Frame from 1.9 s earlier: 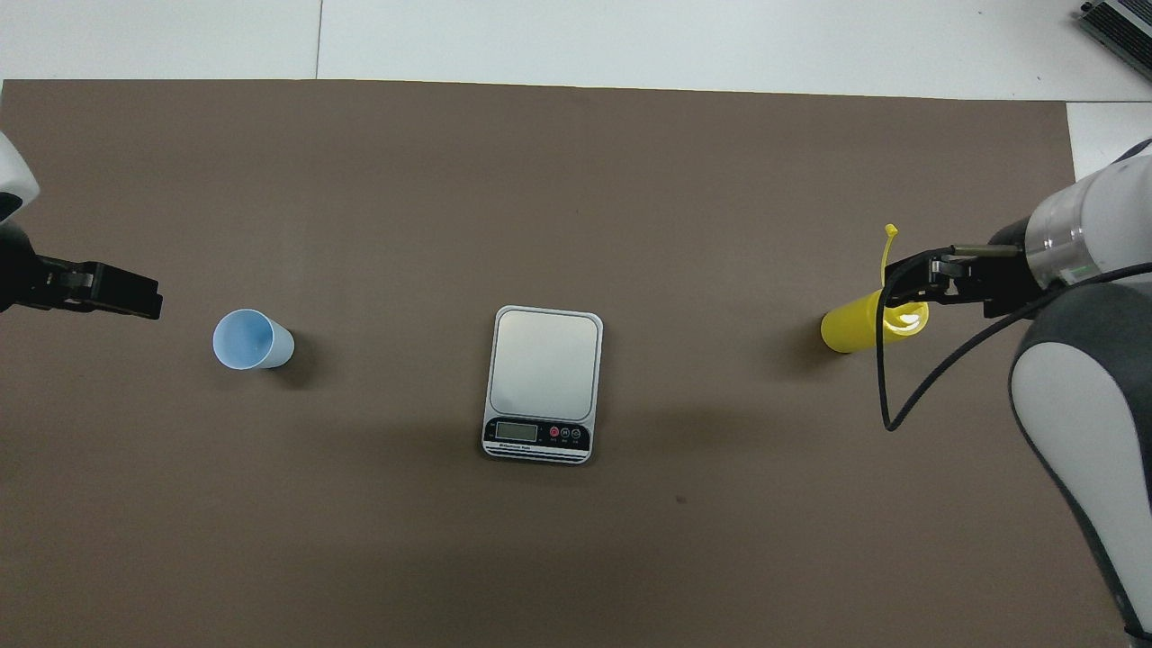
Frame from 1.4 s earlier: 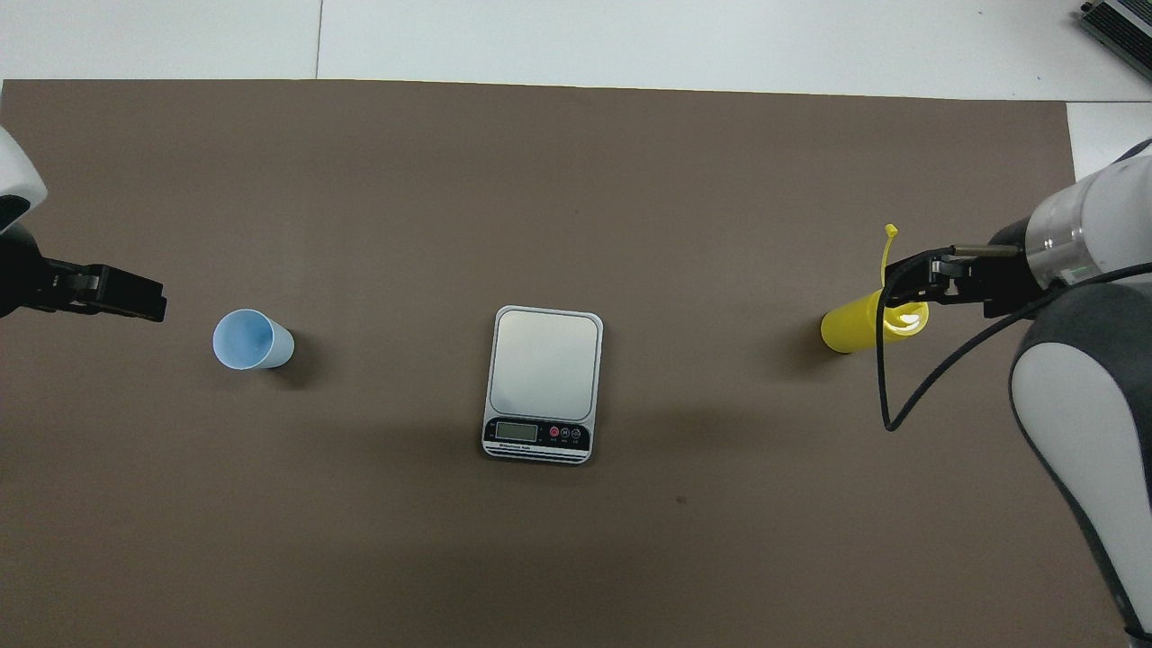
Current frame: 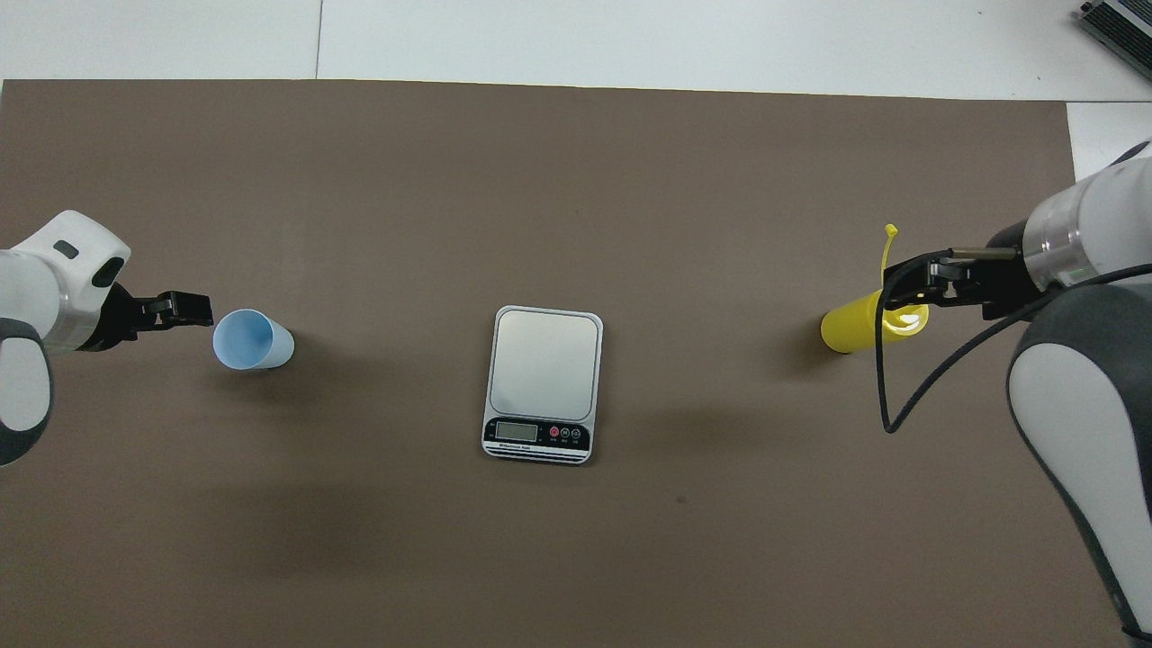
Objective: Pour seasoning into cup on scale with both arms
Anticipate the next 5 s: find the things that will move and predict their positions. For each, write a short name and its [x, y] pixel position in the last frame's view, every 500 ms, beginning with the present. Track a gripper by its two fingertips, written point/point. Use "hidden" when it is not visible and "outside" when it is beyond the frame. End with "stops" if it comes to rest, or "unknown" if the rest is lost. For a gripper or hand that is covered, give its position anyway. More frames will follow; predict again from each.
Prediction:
blue cup: [252, 340] [252, 340] [253, 340] [250, 335] [241, 301] [318, 281] [465, 311] [529, 342] [542, 357] stops
robot's left gripper: [202, 314]/[131, 328] [231, 330]/[164, 350] [258, 337]/[197, 356] [240, 347]/[231, 350] [209, 304]/[206, 305] [297, 287]/[294, 288] [455, 314]/[452, 315] [510, 352]/[507, 353] [519, 360]/[516, 361] [535, 347]/[491, 357] [422, 292]/[348, 307]

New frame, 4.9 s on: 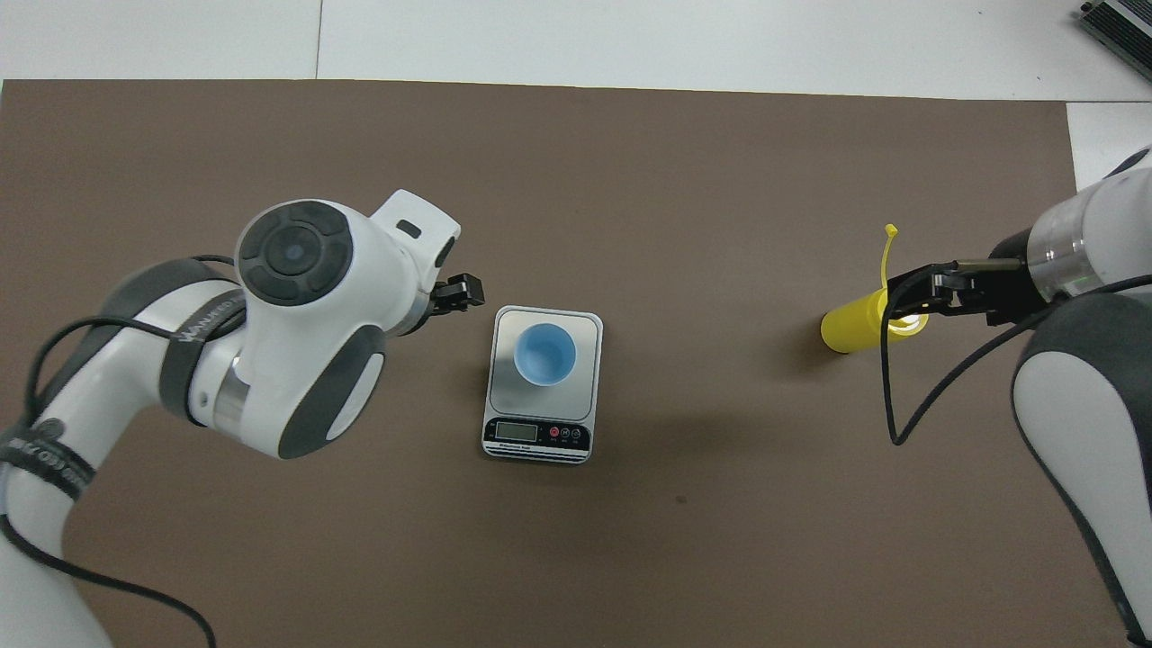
yellow squeeze bottle: [873, 320] [873, 320] [873, 320] [873, 320] [873, 320] [873, 320] [873, 320] [849, 304] [820, 293] [743, 302] [707, 309]
robot's left gripper: [456, 298]/[385, 315] [271, 298]/[186, 296] [146, 308]/[47, 296] [126, 301]/[28, 295] [118, 302]/[18, 296] stops
robot's right gripper: [988, 312]/[897, 307] [1026, 306]/[939, 319] [1051, 295]/[991, 328] [1018, 299]/[989, 348] [964, 301]/[945, 353] [914, 307]/[900, 360] [862, 302]/[851, 357] [833, 289]/[823, 330] [808, 278]/[798, 320] [750, 286]/[744, 327] [727, 285]/[726, 329]

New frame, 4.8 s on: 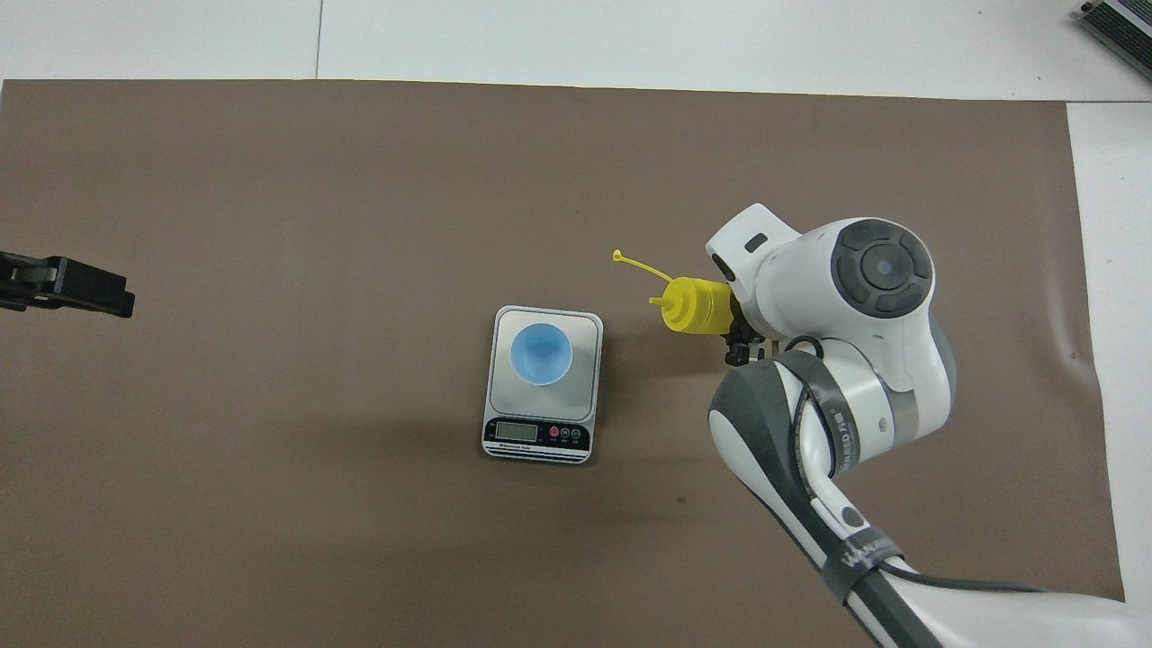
yellow squeeze bottle: [715, 310] [692, 308] [685, 289] [663, 285] [647, 278] [636, 278] [633, 283] [631, 287] [653, 277] [704, 278] [745, 292]
robot's right gripper: [730, 289]/[727, 331] [717, 273]/[721, 317] [680, 263]/[693, 306] [654, 261]/[671, 302] [636, 253]/[657, 292] [623, 255]/[648, 291] [613, 249]/[643, 281] [609, 257]/[639, 287] [634, 247]/[659, 281] [690, 248]/[705, 290] [740, 263]/[737, 309]

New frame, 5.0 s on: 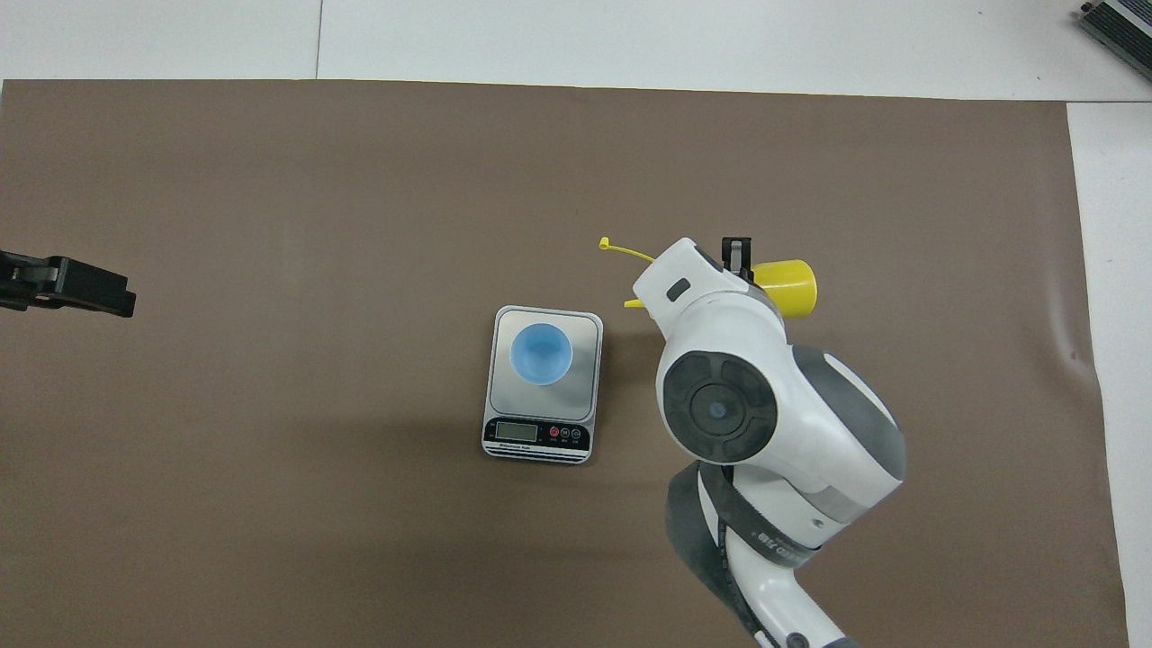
yellow squeeze bottle: [743, 293] [765, 279] [791, 284] [821, 301] [842, 323] [855, 332] [863, 331] stops
robot's right gripper: [737, 262]/[735, 308] [775, 268]/[762, 311] [781, 272]/[766, 311] [809, 286]/[795, 321] [834, 301]/[817, 347] [864, 297]/[843, 353] [907, 284]/[892, 349] [967, 279]/[950, 349] [946, 281]/[907, 346] [966, 259]/[886, 300] [1018, 252]/[920, 253]

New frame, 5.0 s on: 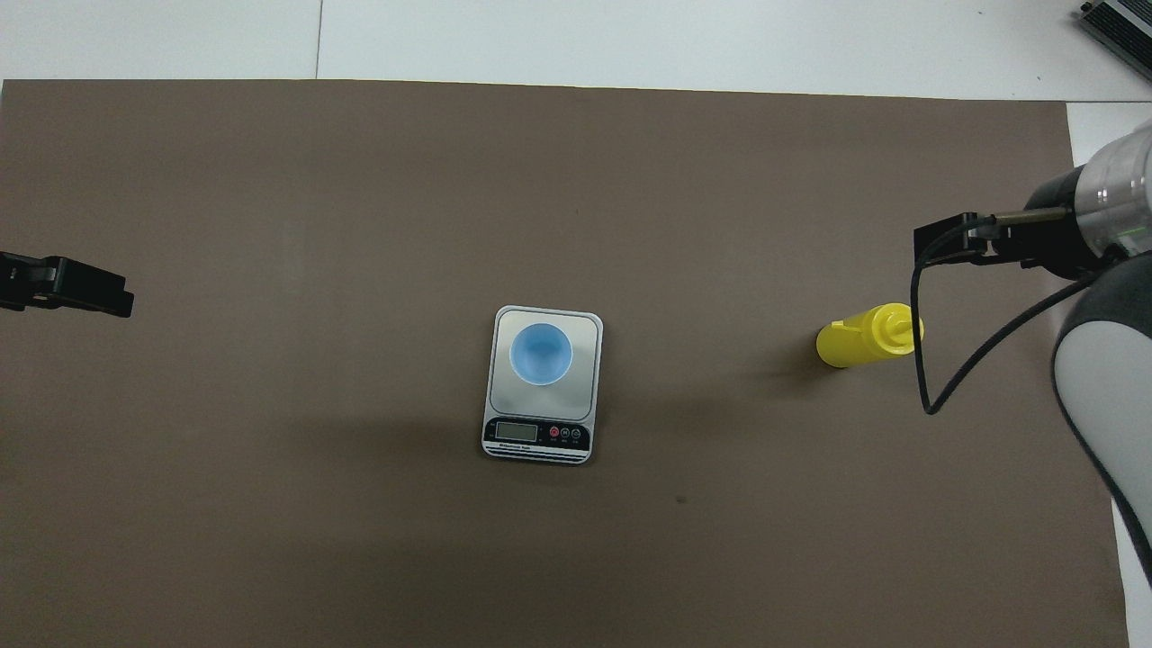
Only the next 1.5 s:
robot's right gripper: [1023, 253]/[924, 254] [1021, 282]/[923, 281] [1017, 295]/[923, 291] [1017, 296]/[922, 291]

